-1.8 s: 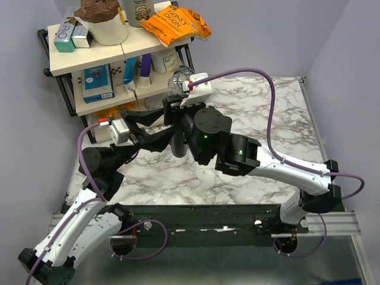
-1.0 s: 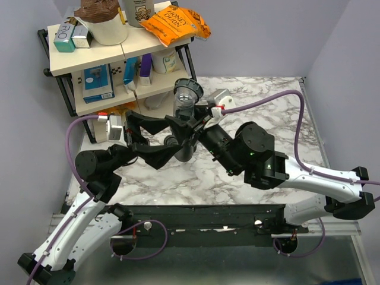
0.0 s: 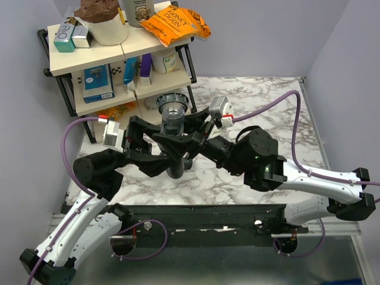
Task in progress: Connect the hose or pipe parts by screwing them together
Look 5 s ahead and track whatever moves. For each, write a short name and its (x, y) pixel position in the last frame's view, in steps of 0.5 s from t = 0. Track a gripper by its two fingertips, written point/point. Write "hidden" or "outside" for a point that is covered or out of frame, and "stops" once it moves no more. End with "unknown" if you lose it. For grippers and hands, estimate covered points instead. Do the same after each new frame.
grey corrugated drain hose: (176, 158) (175, 159) (175, 156) (177, 148) (178, 148) (179, 159) (179, 169) (179, 171) (179, 170) (182, 164) (187, 157)
clear elbow pipe with grey nut: (173, 113) (169, 114) (170, 110) (173, 102) (174, 105) (179, 124) (182, 135) (180, 137) (179, 135) (175, 126) (171, 118)
robot's left gripper: (180, 132)/(180, 156) (179, 134)/(179, 156) (178, 130)/(181, 150) (175, 122)/(182, 139) (171, 118)/(180, 135) (183, 140)/(184, 161) (184, 150)/(180, 172) (183, 153)/(178, 175) (182, 149)/(179, 172) (184, 144)/(183, 164) (183, 137)/(185, 154)
robot's right gripper: (154, 134)/(164, 119) (150, 136)/(160, 121) (151, 133)/(162, 119) (157, 119)/(173, 110) (162, 127)/(186, 111) (197, 141)/(202, 105) (181, 161)/(176, 125) (173, 166)/(163, 141) (172, 163)/(163, 145) (171, 151)/(169, 134) (167, 140)/(172, 123)

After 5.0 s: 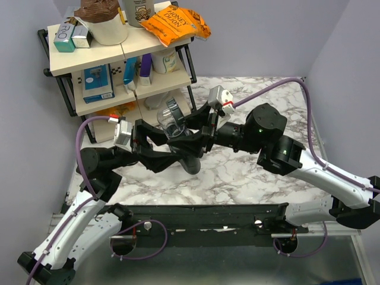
grey corrugated drain hose: (187, 157) (187, 154) (187, 152) (183, 160) (180, 162) (180, 161) (183, 156) (185, 152) (207, 155) (221, 176) (224, 188)
clear elbow pipe with grey nut: (171, 118) (170, 116) (170, 113) (167, 118) (168, 120) (168, 119) (169, 114) (170, 109) (167, 118) (161, 139) (159, 154)
robot's left gripper: (183, 137)/(185, 154) (181, 134)/(184, 149) (179, 132)/(183, 153) (177, 134)/(179, 155) (175, 135)/(177, 154) (174, 132)/(178, 152) (170, 125)/(179, 142) (166, 120)/(180, 142) (129, 107)/(153, 124) (123, 108)/(149, 117) (126, 113)/(151, 120)
robot's right gripper: (167, 140)/(172, 123) (164, 133)/(174, 119) (163, 132)/(174, 118) (160, 136)/(169, 123) (156, 140)/(164, 126) (156, 140)/(164, 126) (147, 129)/(162, 119) (156, 123)/(173, 117) (176, 119)/(189, 112) (162, 162)/(171, 154) (162, 164)/(176, 149)

